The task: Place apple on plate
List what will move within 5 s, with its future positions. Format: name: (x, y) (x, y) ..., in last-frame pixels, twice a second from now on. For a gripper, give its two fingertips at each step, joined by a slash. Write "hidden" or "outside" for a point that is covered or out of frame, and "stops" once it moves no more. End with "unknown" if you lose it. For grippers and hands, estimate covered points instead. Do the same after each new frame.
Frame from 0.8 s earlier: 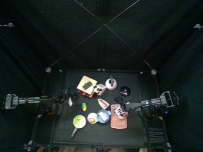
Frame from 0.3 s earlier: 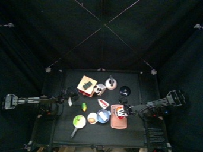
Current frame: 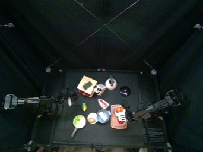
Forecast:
red apple: (121, 121) (119, 123) (118, 123) (116, 123) (116, 123) (116, 122) (114, 123) (113, 124) (114, 124) (115, 124) (117, 123)
right gripper: (118, 119)/(125, 119) (116, 122)/(123, 122) (115, 123)/(122, 123) (115, 124)/(123, 124) (114, 125)/(124, 124) (114, 127)/(123, 124) (113, 129)/(121, 124) (112, 130)/(121, 125) (113, 130)/(122, 125) (113, 129)/(122, 125) (114, 128)/(123, 124)

